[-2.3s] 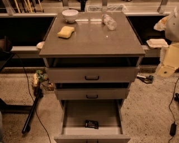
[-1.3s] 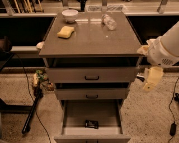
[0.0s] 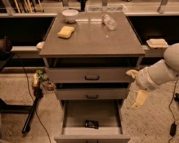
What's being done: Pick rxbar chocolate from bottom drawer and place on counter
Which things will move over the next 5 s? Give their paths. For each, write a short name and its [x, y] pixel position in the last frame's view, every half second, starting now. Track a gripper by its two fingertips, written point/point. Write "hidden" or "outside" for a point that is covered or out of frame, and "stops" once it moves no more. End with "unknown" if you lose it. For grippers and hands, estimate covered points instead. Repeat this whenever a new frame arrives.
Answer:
robot gripper: [126, 73]/[133, 108] [123, 80]/[128, 113] [120, 86]/[124, 119] [117, 92]/[120, 124] [115, 94]/[118, 125] [113, 96]/[116, 126] [110, 98]/[111, 128] [107, 100]/[108, 128] [106, 101]/[106, 128] [104, 102]/[104, 128] [103, 104]/[103, 129]

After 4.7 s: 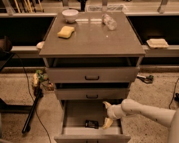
robot gripper: [103, 102]/[103, 128] [104, 105]/[103, 129] [103, 107]/[102, 130] [102, 108]/[101, 131] [101, 108]/[100, 130] [97, 110]/[96, 132] [91, 111]/[91, 134] [89, 112]/[90, 134] [89, 113]/[89, 134] [90, 113]/[89, 134] [90, 113]/[90, 132]

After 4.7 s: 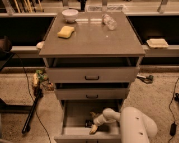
black rxbar chocolate bar: [92, 125] [92, 125] [92, 124] [92, 122] [92, 122] [92, 122] [91, 122] [89, 121] [87, 121] [85, 121] [84, 121]
robot gripper: [90, 113]/[90, 134] [90, 113]/[90, 132] [90, 114]/[89, 129] [89, 116]/[89, 126] [89, 118]/[89, 126] [88, 118]/[88, 126] [87, 117]/[87, 125] [85, 117]/[86, 125] [82, 117]/[84, 125] [80, 117]/[82, 126] [79, 117]/[81, 126]

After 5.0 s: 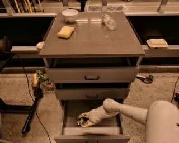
black rxbar chocolate bar: [84, 121] [84, 118] [84, 116] [85, 112] [86, 109] [86, 107] [90, 101] [96, 89] [102, 79] [107, 69] [115, 53]
robot gripper: [79, 117]/[81, 126] [78, 113]/[80, 123] [78, 112]/[80, 121] [79, 108]/[82, 118] [79, 105]/[82, 115] [79, 102]/[83, 113] [82, 96]/[86, 107] [88, 84]/[92, 95] [93, 74]/[97, 85] [99, 63]/[102, 75] [107, 47]/[109, 58]

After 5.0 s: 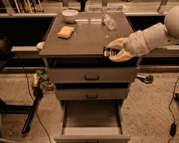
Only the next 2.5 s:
black rxbar chocolate bar: [115, 53] [118, 45] [121, 38] [122, 33] [119, 33] [117, 34]
robot gripper: [107, 47]/[109, 58] [112, 38]/[112, 48] [116, 30]/[115, 39] [119, 24]/[117, 33] [116, 25]/[114, 33] [114, 25]/[112, 34]

